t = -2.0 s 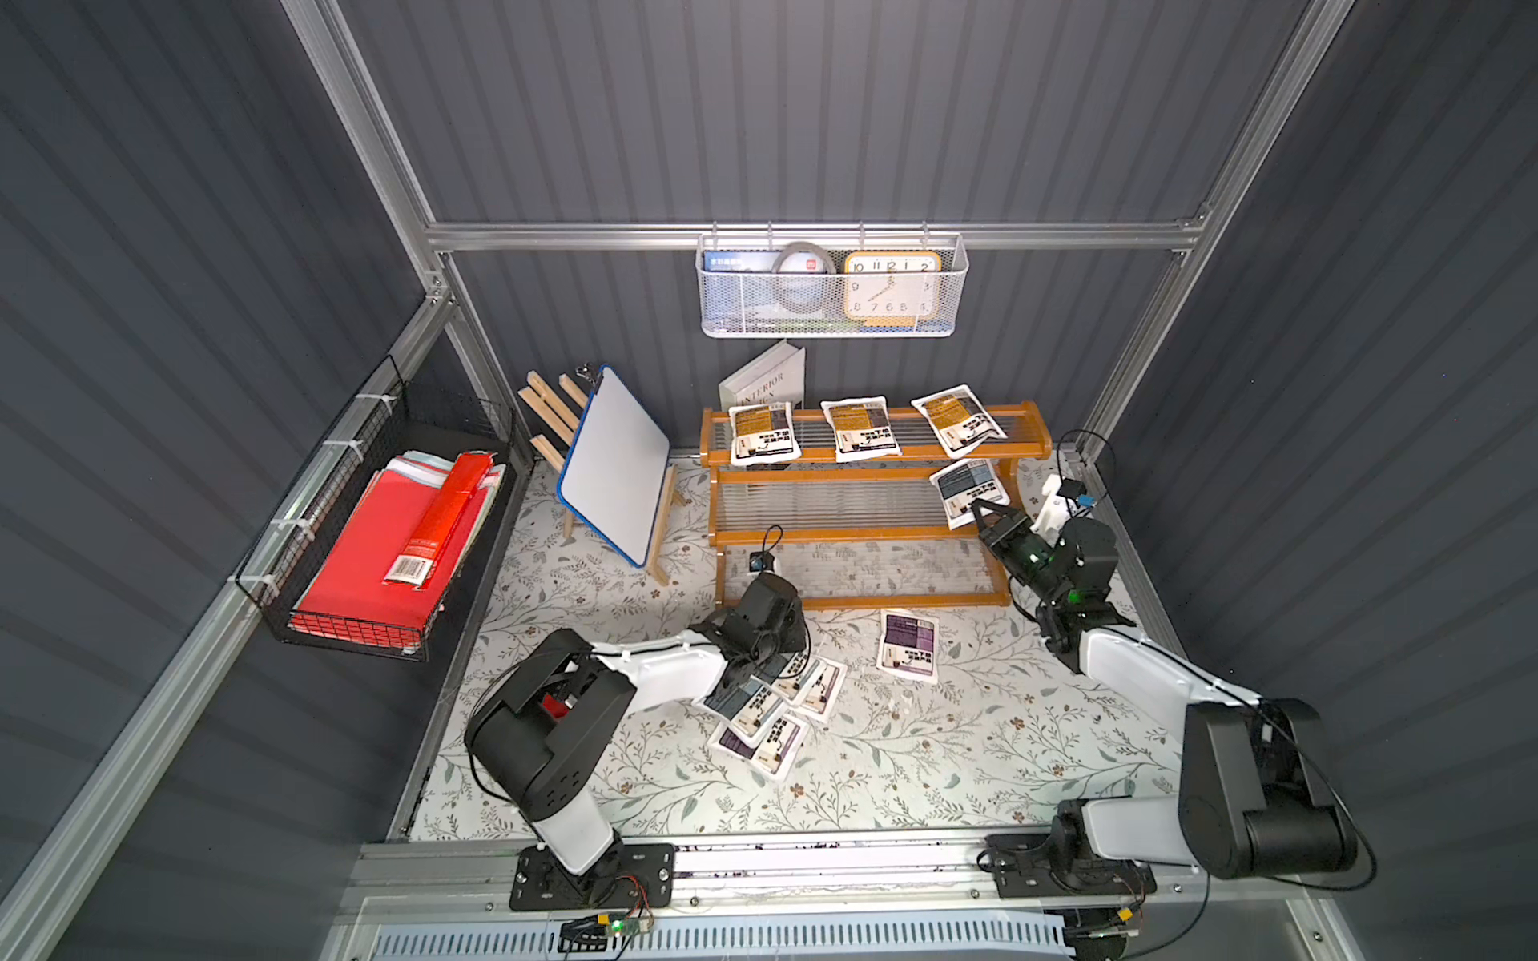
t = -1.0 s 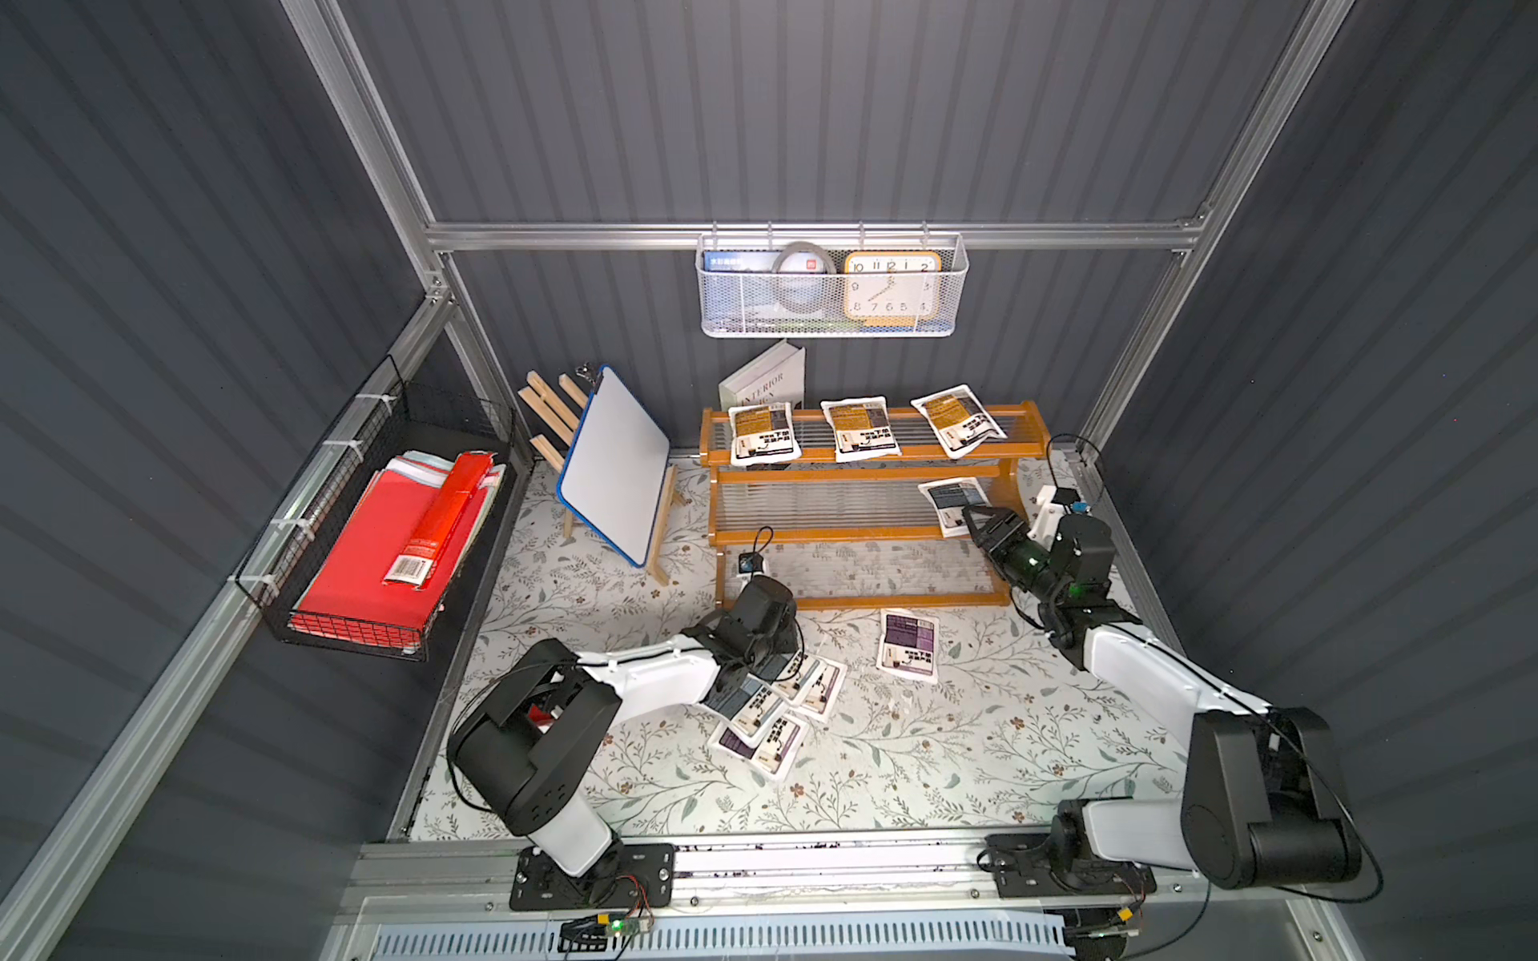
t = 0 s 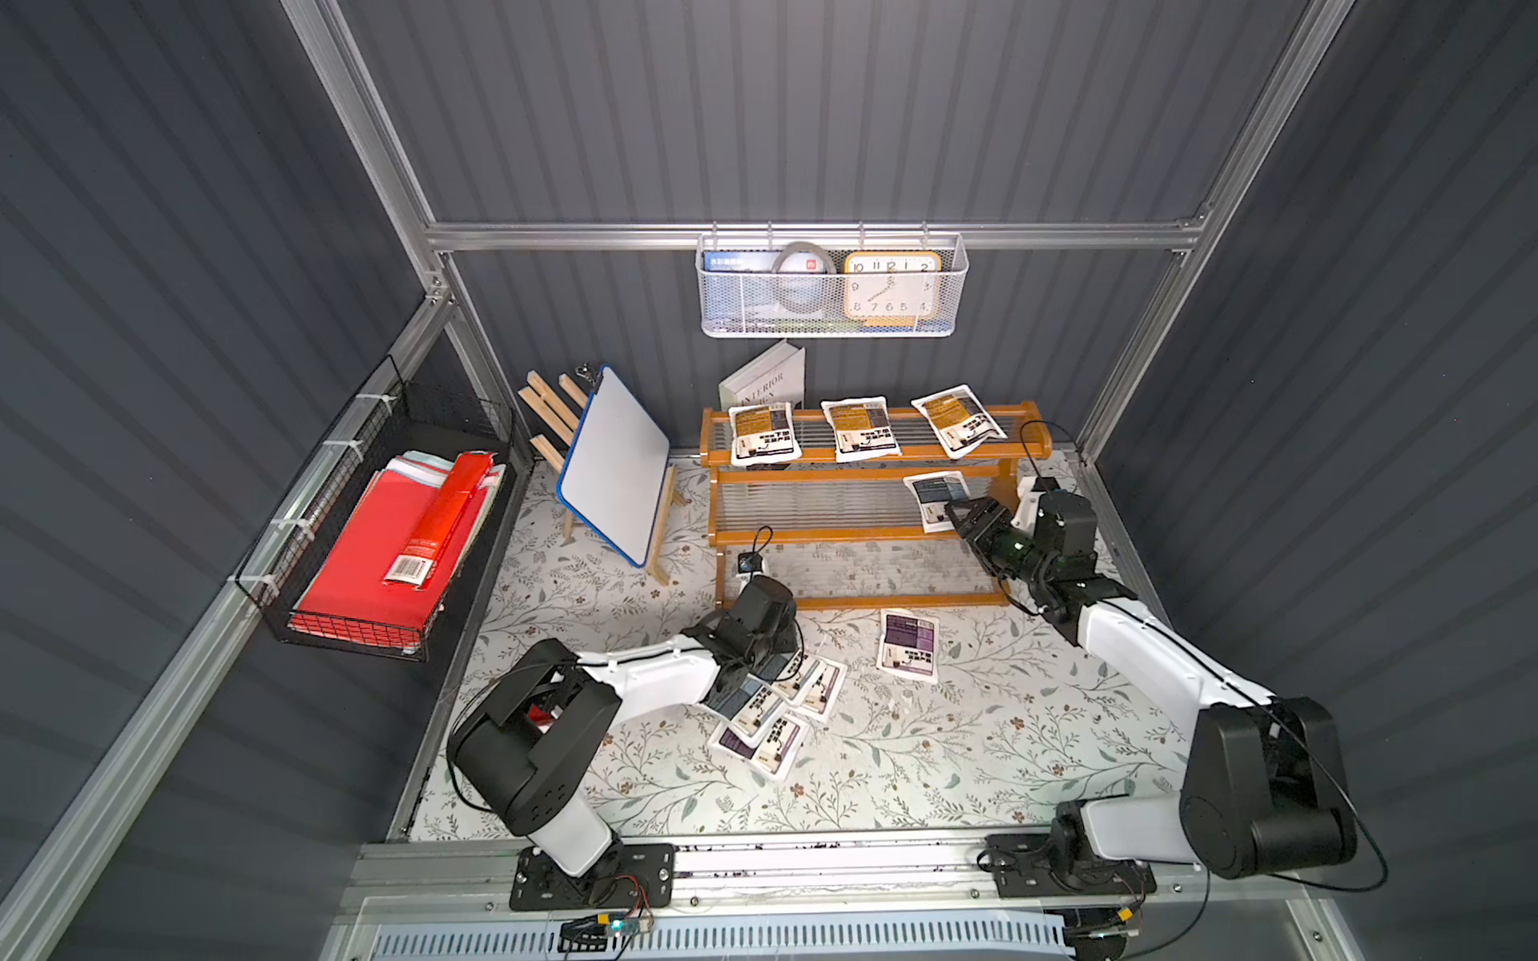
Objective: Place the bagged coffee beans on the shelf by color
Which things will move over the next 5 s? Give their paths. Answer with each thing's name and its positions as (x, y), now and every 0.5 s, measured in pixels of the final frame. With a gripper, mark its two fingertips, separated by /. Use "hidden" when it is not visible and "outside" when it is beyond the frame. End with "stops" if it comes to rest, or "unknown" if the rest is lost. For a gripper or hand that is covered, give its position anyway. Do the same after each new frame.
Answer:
grey-label coffee bag: (779, 665) (779, 665) (779, 665) (779, 665) (779, 665) (790, 670) (795, 673) (792, 651) (788, 623) (783, 596) (826, 544)
robot's left gripper: (768, 619)/(791, 616) (765, 618)/(788, 615) (736, 623)/(759, 619) (709, 653)/(737, 645) (717, 664)/(753, 656) (741, 657)/(774, 652) (764, 663)/(768, 662) (751, 621)/(755, 621) (758, 589)/(761, 588) (752, 590)/(761, 586) (714, 573)/(735, 563)
robot's right gripper: (948, 507)/(966, 532) (951, 542)/(974, 567) (914, 615)/(941, 626) (842, 669)/(866, 669) (814, 658)/(834, 656) (804, 665)/(821, 663) (803, 667)/(820, 665) (816, 643)/(836, 638) (810, 604)/(825, 603) (810, 589)/(811, 589) (853, 545)/(855, 546)

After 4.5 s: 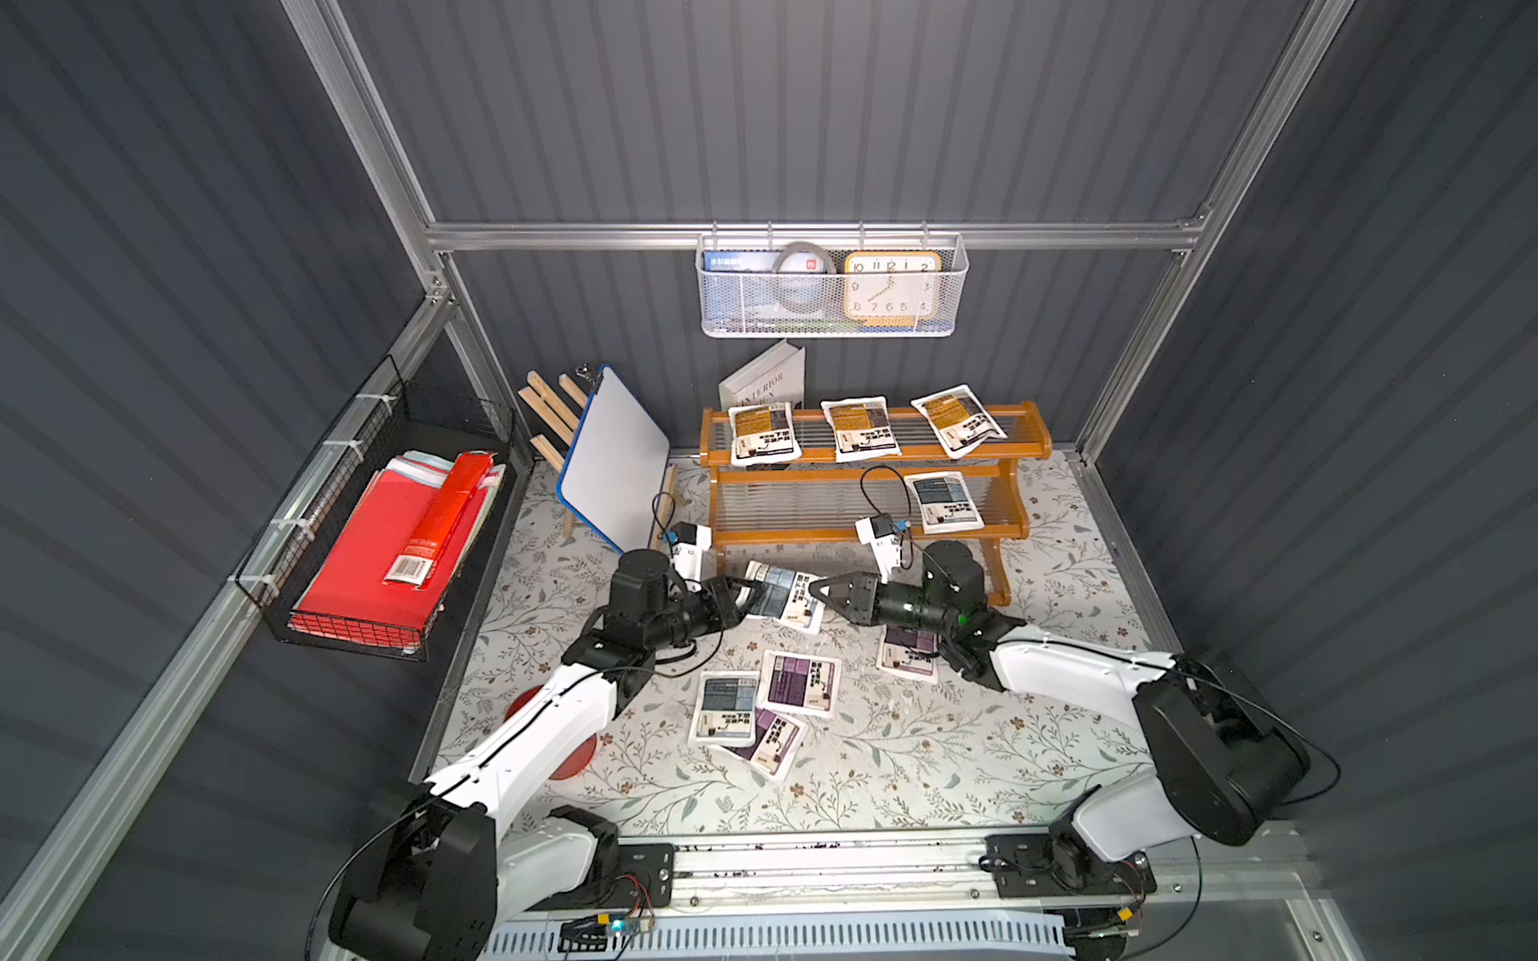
grey-label coffee bag: (783, 596) (826, 544) (869, 493) (871, 488) (864, 494) (860, 502) stops
grey-label coffee bag: (726, 706) (726, 706) (726, 706) (726, 706) (726, 706) (726, 706) (726, 706) (726, 706) (726, 706) (737, 702) (756, 693)
robot's left gripper: (752, 590)/(761, 586) (714, 573)/(735, 563) (706, 577)/(728, 565) (705, 581)/(726, 570) (703, 587)/(725, 575) (702, 591)/(724, 579) (701, 605)/(723, 593) (693, 658)/(717, 646) (689, 701)/(715, 689) (716, 692)/(738, 680) (715, 682)/(744, 667)
robot's right gripper: (810, 589)/(811, 589) (853, 545)/(855, 546) (899, 491)/(900, 492) (896, 492)/(897, 494) (877, 487)/(887, 504) (870, 503)/(883, 526) (865, 551)/(884, 568) (785, 627)/(802, 627) (761, 715)/(774, 711) (746, 708)/(755, 705) (777, 702)/(778, 702)

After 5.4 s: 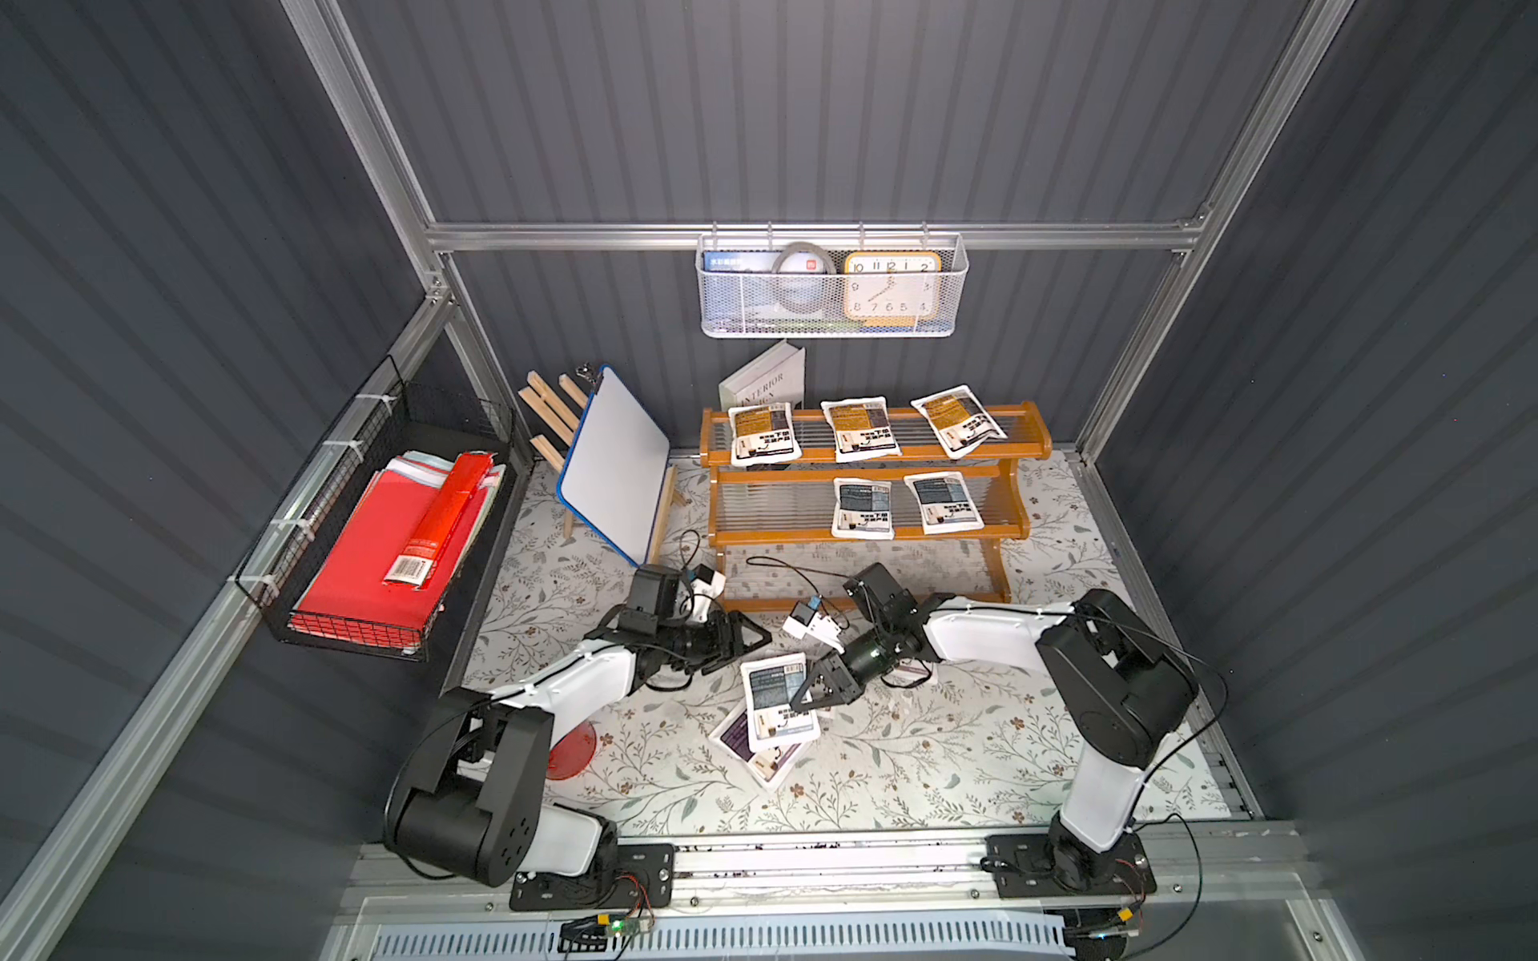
grey-label coffee bag: (779, 699) (779, 690) (781, 685) (776, 670) (763, 625) (752, 585) (766, 574) (753, 564) (751, 556) (754, 545) (751, 508)
robot's left gripper: (748, 650)/(771, 638) (752, 656)/(772, 647) (749, 655)/(770, 646) (760, 640)/(763, 638) (742, 604)/(743, 603) (707, 563)/(709, 561) (731, 561)/(732, 559) (710, 549)/(711, 547) (714, 547)/(716, 545) (712, 550)/(721, 538) (681, 572)/(694, 554)
robot's right gripper: (794, 708)/(794, 707) (791, 695)/(792, 694) (792, 689)/(792, 688) (786, 672)/(787, 672) (789, 651)/(798, 645) (798, 618)/(807, 616) (780, 588)/(787, 586) (785, 598)/(793, 596) (770, 579)/(777, 578) (766, 571)/(767, 571) (760, 527)/(762, 528)

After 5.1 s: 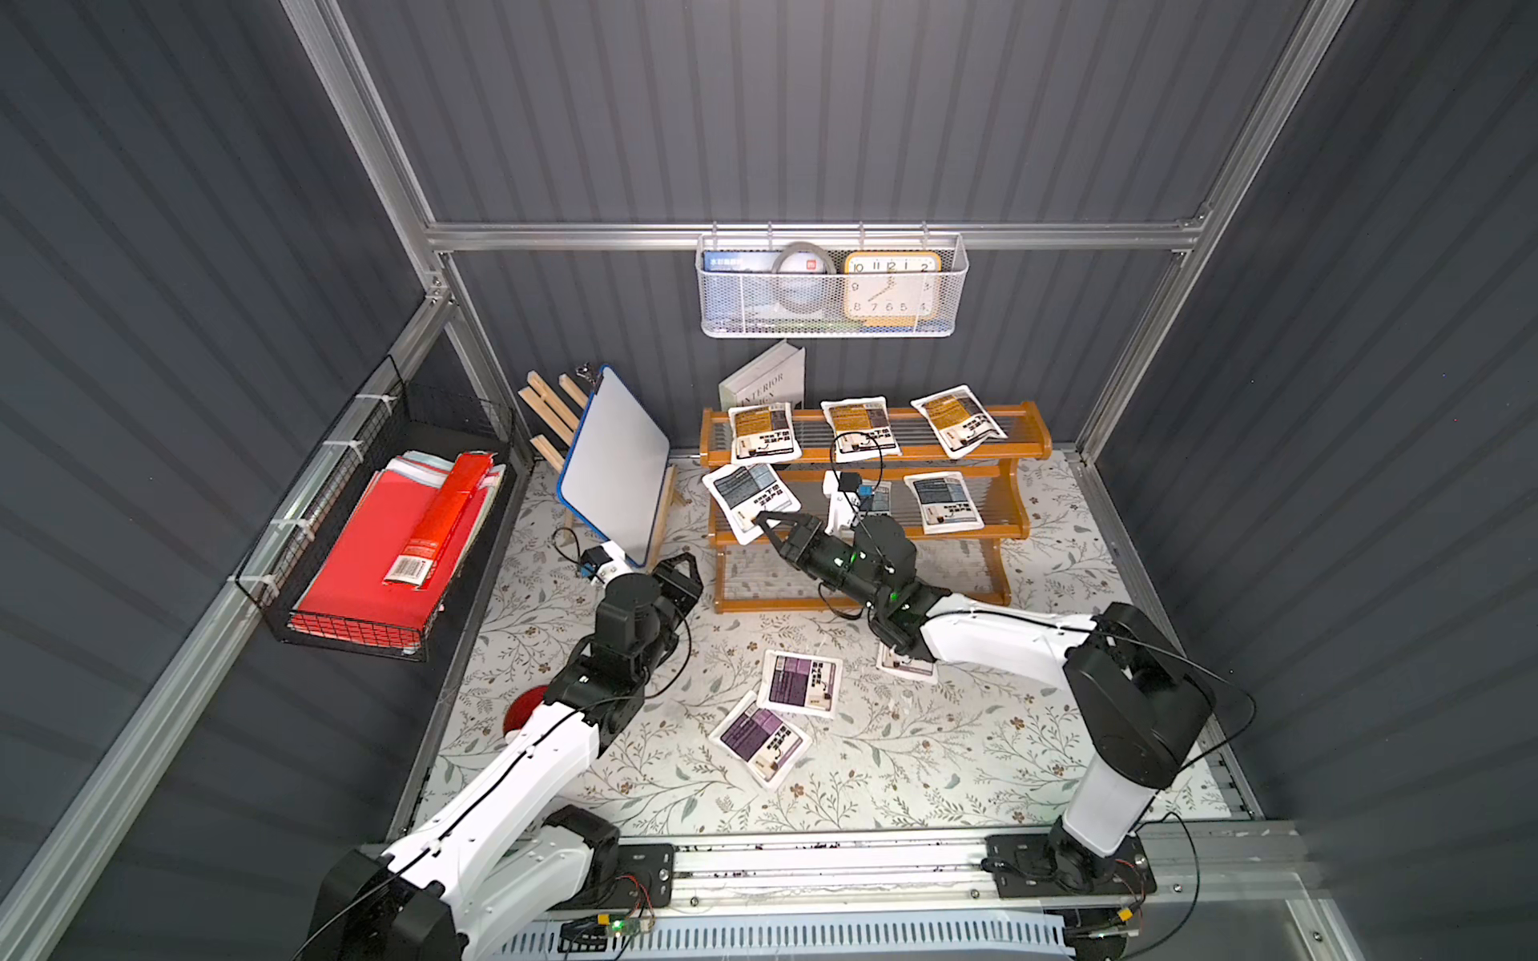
purple-label coffee bag: (800, 682) (800, 682) (800, 682) (800, 682) (800, 682) (800, 682) (800, 682) (798, 682) (792, 679) (791, 666) (799, 645)
robot's left gripper: (679, 574)/(693, 556) (677, 573)/(691, 555) (675, 575)/(689, 557) (675, 574)/(689, 556) (676, 575)/(690, 557) (679, 581)/(696, 564) (727, 633)/(750, 625) (748, 673)/(772, 666) (769, 682)/(776, 680) (775, 666)/(777, 665) (778, 651)/(780, 650)
robot's right gripper: (759, 516)/(760, 518) (765, 510)/(767, 512) (768, 512)/(769, 517) (746, 505)/(751, 532) (753, 507)/(762, 537) (790, 548)/(813, 567) (832, 664)/(855, 668) (820, 694)/(832, 694) (810, 691)/(822, 691) (837, 667)/(861, 669) (824, 642)/(838, 645)

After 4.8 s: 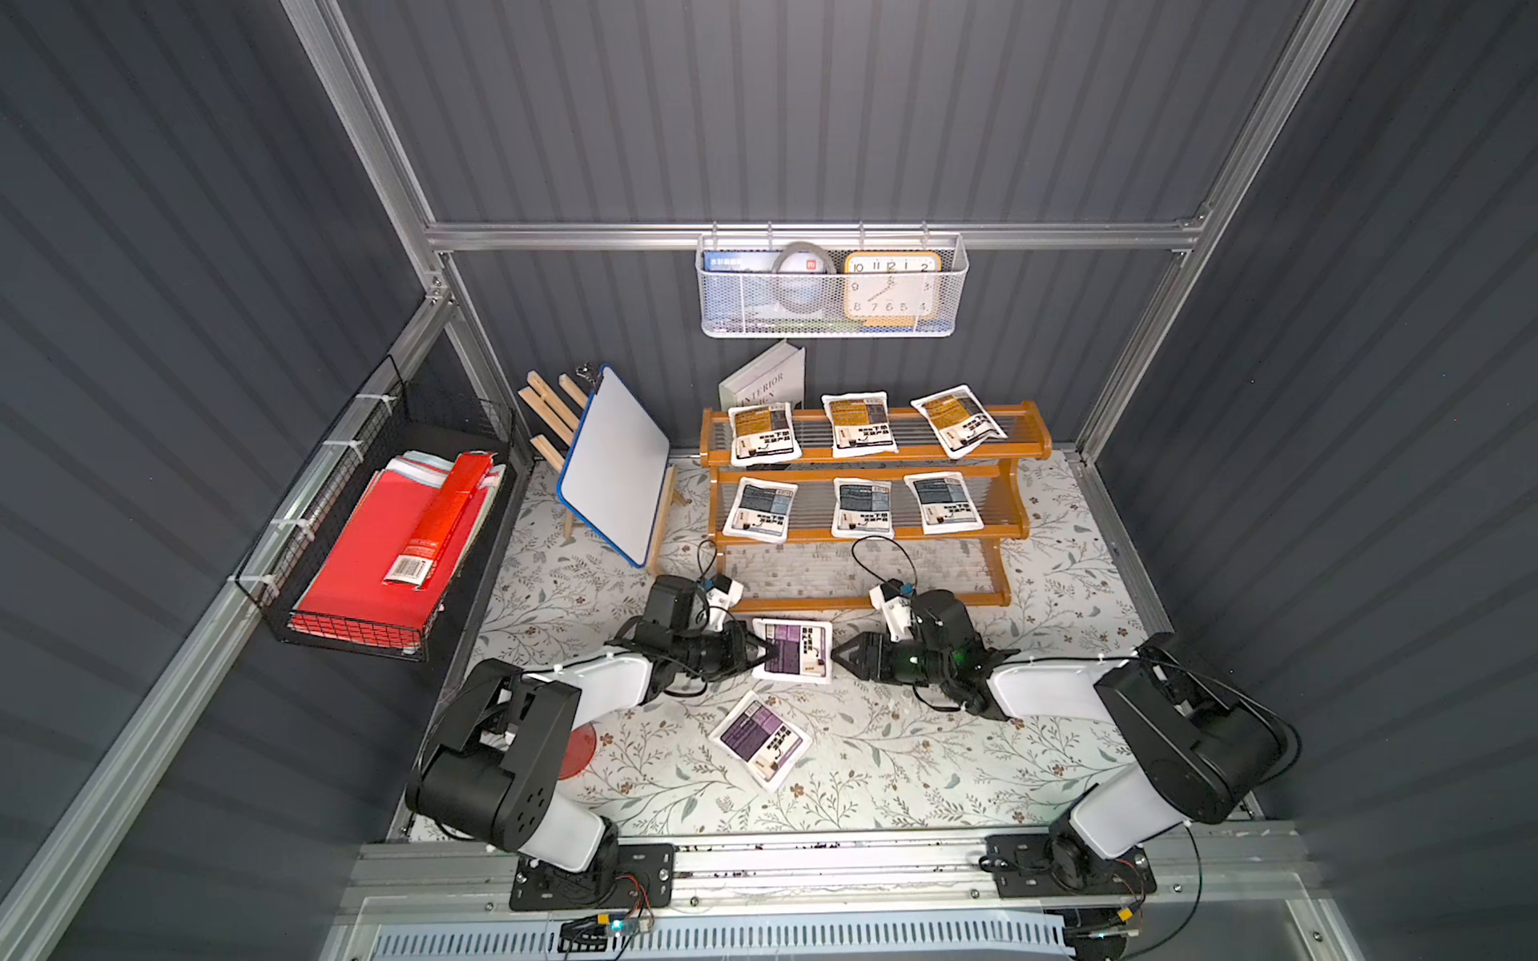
purple-label coffee bag: (791, 649) (811, 640) (831, 632) (898, 584) (944, 557) (948, 554) (941, 558) stops
robot's left gripper: (775, 653)/(777, 652) (780, 645)/(781, 644) (748, 622)/(767, 612) (721, 602)/(742, 590) (720, 604)/(741, 592) (718, 605)/(738, 593) (717, 606)/(737, 594) (724, 611)/(746, 599) (798, 617)/(826, 612) (819, 637)/(847, 636) (823, 646)/(850, 646)
robot's right gripper: (832, 655)/(851, 658) (822, 645)/(826, 646) (858, 637)/(859, 637) (921, 588)/(921, 589) (960, 563)/(960, 565) (957, 567)/(957, 568) (948, 554)/(944, 583) (951, 593)/(958, 618) (908, 622)/(911, 627) (877, 655)/(880, 658) (892, 631)/(894, 633)

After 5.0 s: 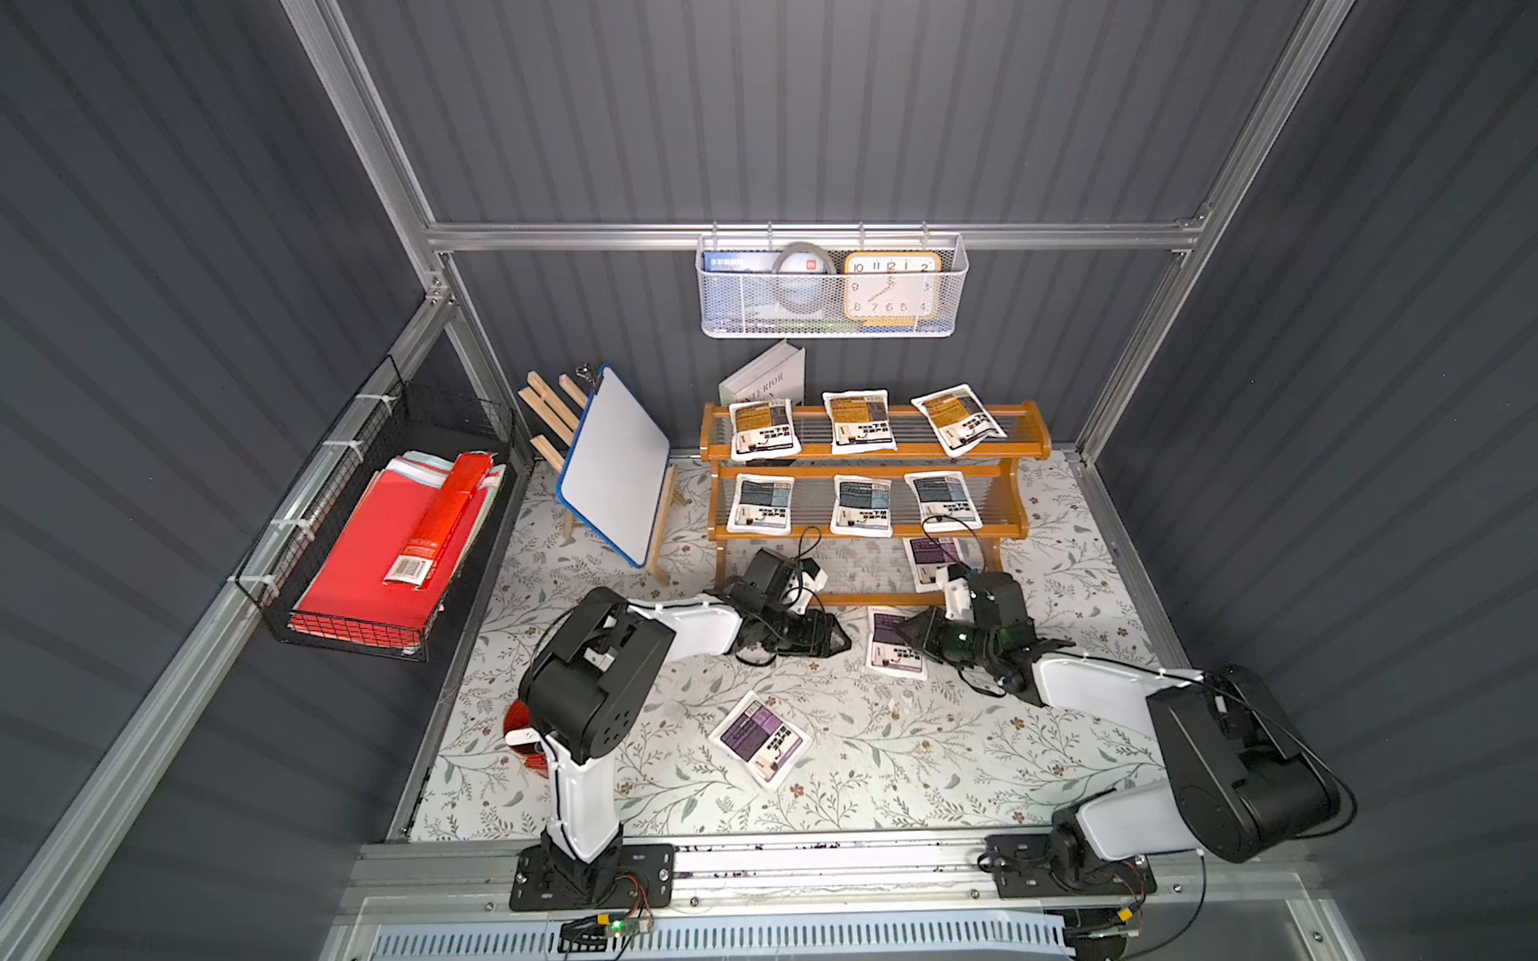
purple-label coffee bag: (896, 641) (894, 641) (882, 641) (866, 637) (834, 587) (834, 564) (834, 563) (844, 563) stops
robot's left gripper: (824, 646)/(851, 646) (849, 646)/(875, 649) (860, 650)/(877, 652) (860, 666)/(861, 666) (818, 604)/(819, 604) (825, 580)/(827, 580) (831, 582)/(832, 581) (804, 581)/(825, 575) (768, 574)/(790, 567) (748, 599)/(775, 592) (734, 613)/(763, 605)
robot's right gripper: (895, 629)/(898, 631) (898, 644)/(901, 645) (888, 646)/(890, 647) (889, 641)/(897, 645) (897, 607)/(911, 616) (871, 592)/(880, 604) (852, 580)/(855, 585) (859, 581)/(860, 582) (866, 578)/(866, 580) (854, 571)/(862, 591) (846, 616)/(862, 625)

